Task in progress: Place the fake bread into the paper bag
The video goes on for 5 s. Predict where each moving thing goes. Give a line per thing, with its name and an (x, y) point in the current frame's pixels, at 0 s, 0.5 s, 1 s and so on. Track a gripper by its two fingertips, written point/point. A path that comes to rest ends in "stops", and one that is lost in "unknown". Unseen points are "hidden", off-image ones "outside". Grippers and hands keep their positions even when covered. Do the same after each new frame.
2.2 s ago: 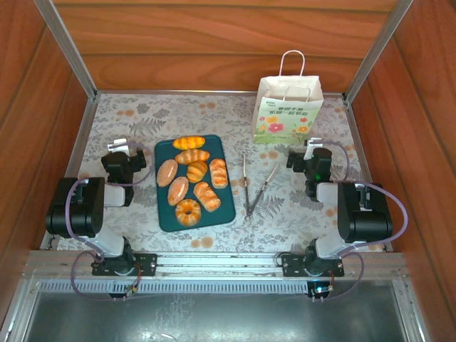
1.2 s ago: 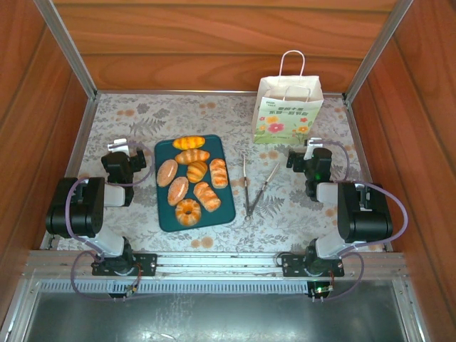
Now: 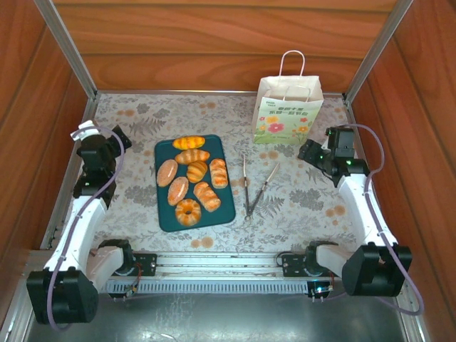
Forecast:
teal tray: (195, 183) (195, 183) (195, 183) (195, 183) (195, 183) (195, 183) (195, 183) (195, 183) (196, 183) (202, 183) (211, 181)
striped rectangular bread: (219, 173) (219, 173) (219, 173) (219, 173) (219, 173) (219, 173) (219, 173) (219, 173) (220, 173) (226, 173) (236, 173)
striped rectangular bread: (207, 197) (207, 197) (207, 197) (207, 197) (207, 197) (207, 197) (207, 197) (207, 197) (208, 196) (215, 196) (224, 195)
yellow striped bread roll: (189, 143) (189, 143) (189, 143) (189, 143) (189, 143) (189, 143) (189, 143) (189, 143) (190, 143) (196, 142) (208, 141)
croissant: (192, 156) (192, 156) (192, 156) (192, 156) (192, 156) (192, 156) (192, 156) (192, 156) (194, 156) (200, 156) (211, 154)
small round striped bun: (197, 171) (197, 171) (197, 171) (197, 171) (197, 171) (197, 171) (197, 171) (197, 171) (198, 171) (204, 171) (215, 170)
oval sugared bread: (167, 172) (167, 172) (167, 172) (167, 172) (167, 172) (167, 172) (167, 172) (167, 172) (168, 172) (175, 172) (185, 169)
oval sugared bread: (178, 191) (178, 191) (178, 191) (178, 191) (178, 191) (178, 191) (178, 191) (178, 191) (180, 191) (186, 190) (195, 188)
ring-shaped bread: (188, 212) (188, 212) (188, 212) (188, 212) (188, 212) (188, 212) (188, 212) (188, 212) (190, 212) (197, 212) (205, 210)
robot's left gripper: (92, 140)/(118, 127) (108, 156)/(132, 142) (118, 159)/(144, 149) (124, 168)/(148, 156) (127, 176)/(131, 172) (136, 176)/(136, 176) (142, 163)/(142, 163) (146, 161)/(146, 161) (153, 160)/(153, 160) (161, 156)/(161, 156) (174, 153)/(174, 153)
robot's right gripper: (301, 149)/(319, 159) (273, 178)/(293, 185) (255, 188)/(279, 194) (247, 194)/(271, 198) (244, 193)/(244, 193) (237, 204)/(237, 204) (237, 208)/(237, 208) (232, 212)/(232, 212) (233, 211)/(233, 211) (241, 210)/(241, 210) (252, 212)/(252, 212)

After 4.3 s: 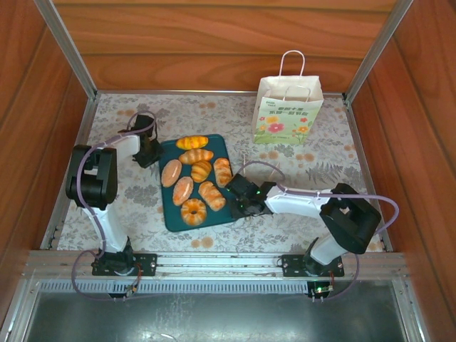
floral paper bag: (287, 109) (287, 109) (287, 109) (287, 109) (288, 109) (288, 108) (287, 108) (287, 108) (286, 108) (284, 98) (282, 95)
teal tray: (199, 183) (208, 181) (217, 180) (221, 181) (224, 182) stops
metal tongs with white tips: (255, 187) (261, 188) (267, 189) (270, 189) (272, 189) stops
striped rectangular bread: (223, 172) (233, 173) (243, 173) (247, 174) (250, 175) stops
striped rectangular bread: (212, 196) (221, 195) (230, 195) (234, 195) (236, 196) stops
yellow striped bread roll: (192, 143) (204, 141) (216, 140) (220, 141) stops
croissant: (196, 156) (207, 155) (219, 153) (222, 154) stops
small round striped bun: (201, 171) (211, 170) (222, 169) (225, 170) (228, 171) stops
oval sugared bread: (171, 172) (182, 170) (192, 167) (196, 168) (198, 169) stops
oval sugared bread: (182, 191) (192, 189) (202, 186) (206, 187) (208, 188) stops
ring-shaped bread: (194, 212) (202, 210) (210, 208) (214, 209) (217, 211) stops
robot's left gripper: (157, 159)/(157, 159) (169, 153)/(169, 153) (181, 150)/(181, 150) (186, 149)/(186, 149) (166, 143)/(178, 136) (163, 99)/(178, 89) (201, 62)/(217, 54) (232, 74)/(246, 68) (229, 77)/(244, 71) (218, 74)/(233, 68) (198, 71)/(213, 63)
robot's right gripper: (237, 210)/(237, 210) (248, 211)/(248, 211) (255, 213)/(255, 213) (258, 216)/(261, 216) (252, 208)/(268, 208) (267, 151)/(288, 157) (305, 97)/(323, 112) (303, 87)/(314, 105) (295, 79)/(303, 95) (296, 62)/(296, 62) (285, 46)/(285, 46)

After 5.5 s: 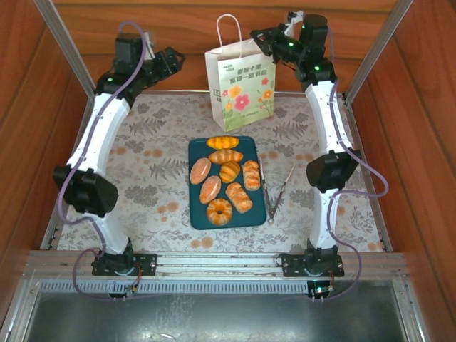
floral paper bag: (240, 83) (209, 97) (187, 98) (180, 108) (169, 116) (166, 118) (154, 123) (140, 128) (147, 134) (154, 139) (155, 143)
robot's left gripper: (166, 66)/(183, 57) (124, 65)/(144, 52) (106, 73)/(124, 57) (111, 71)/(127, 55) (117, 77)/(132, 62) (120, 71)/(128, 61) (112, 68)/(112, 68) (106, 82)/(106, 82) (107, 92)/(107, 92) (111, 104)/(111, 104) (108, 105)/(108, 105)
robot's right gripper: (251, 34)/(251, 34) (205, 37)/(205, 37) (182, 46)/(182, 46) (172, 53)/(172, 53) (160, 61)/(160, 61) (156, 65)/(156, 65) (155, 78)/(155, 78) (159, 94)/(159, 94) (163, 95)/(163, 95) (164, 99)/(168, 104) (176, 97)/(188, 109)

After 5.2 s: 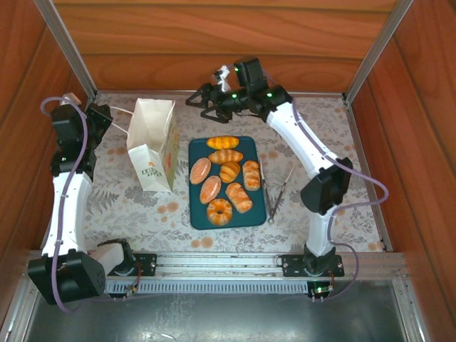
metal tongs with white tips: (274, 190) (274, 190) (274, 190) (274, 190) (276, 187) (279, 184) (280, 184) (280, 178) (281, 164) (278, 162) (272, 162)
robot's right gripper: (187, 103)/(201, 114) (250, 147)/(274, 155) (272, 195)/(295, 199) (267, 196)/(288, 199) (268, 196)/(287, 200) (270, 194)/(288, 198) (270, 194)/(287, 196) (275, 194)/(280, 195) (278, 174)/(283, 175) (273, 168)/(285, 170) (271, 170)/(282, 172)

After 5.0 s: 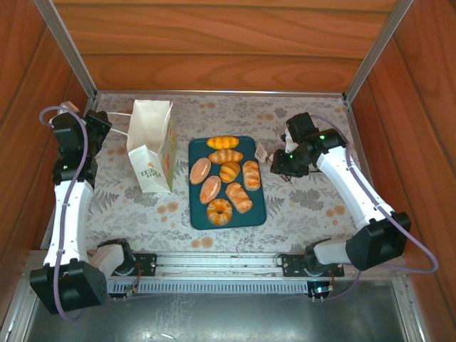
metal tongs with white tips: (272, 162) (262, 169) (260, 172) (259, 174) (257, 168) (248, 151) (219, 141) (189, 131) (165, 123) (162, 125) (158, 113)
striped rectangular bread: (252, 175) (252, 175) (252, 175) (252, 175) (250, 165) (239, 143) (206, 130) (173, 118) (147, 108) hidden hidden
robot's right gripper: (271, 171)/(282, 173) (263, 177)/(274, 178) (260, 181)/(271, 180) (256, 184)/(268, 183) (259, 185)/(267, 184) (252, 154)/(259, 154) (209, 125)/(215, 123) (171, 125)/(177, 123) (171, 136)/(180, 132) (169, 138)/(181, 132) (167, 128)/(178, 123)

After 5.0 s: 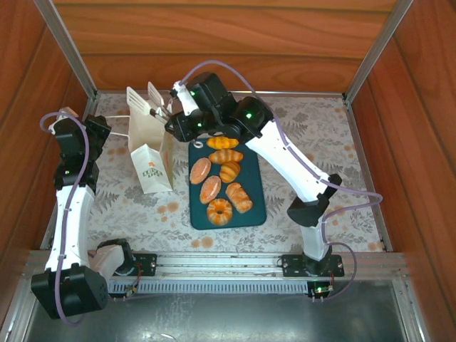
metal tongs with white tips: (158, 113) (187, 96) (237, 143) (247, 173) (252, 193) (251, 198) (250, 203) (251, 204) (259, 199) (232, 160) (206, 122)
striped rectangular bread: (239, 197) (239, 197) (239, 197) (239, 197) (239, 197) (239, 197) (239, 197) (240, 198) (248, 192) (217, 148) (185, 103)
robot's right gripper: (167, 128)/(178, 123) (195, 116)/(206, 110) (240, 157)/(252, 153) (255, 193)/(266, 189) (255, 206)/(266, 202) (254, 211)/(264, 206) (253, 214)/(263, 209) (255, 214)/(263, 210) (263, 209)/(271, 205) (245, 170)/(253, 167) (216, 127)/(224, 124)

